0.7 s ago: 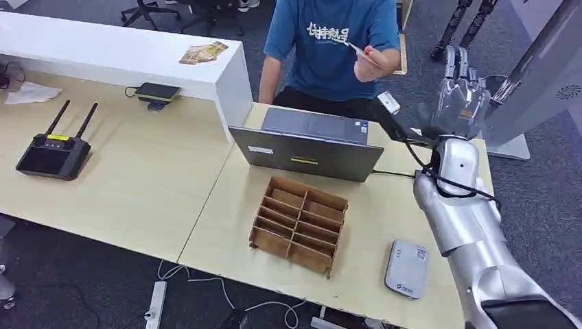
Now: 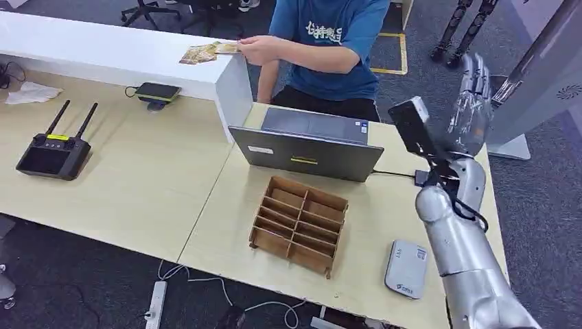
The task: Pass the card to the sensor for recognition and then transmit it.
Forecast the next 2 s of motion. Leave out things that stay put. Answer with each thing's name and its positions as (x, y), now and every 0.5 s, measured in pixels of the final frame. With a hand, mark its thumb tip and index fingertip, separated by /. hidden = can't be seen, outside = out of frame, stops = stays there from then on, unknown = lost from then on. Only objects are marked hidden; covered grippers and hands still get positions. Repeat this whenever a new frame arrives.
five-fingered robot hand: (421, 105)/(467, 55) (424, 158)/(507, 119) (412, 224)/(486, 191) (405, 236)/(479, 205) (398, 249)/(472, 220)
human hand: (239, 42)/(238, 47) (299, 76)/(299, 92) (324, 108)/(331, 123) stops

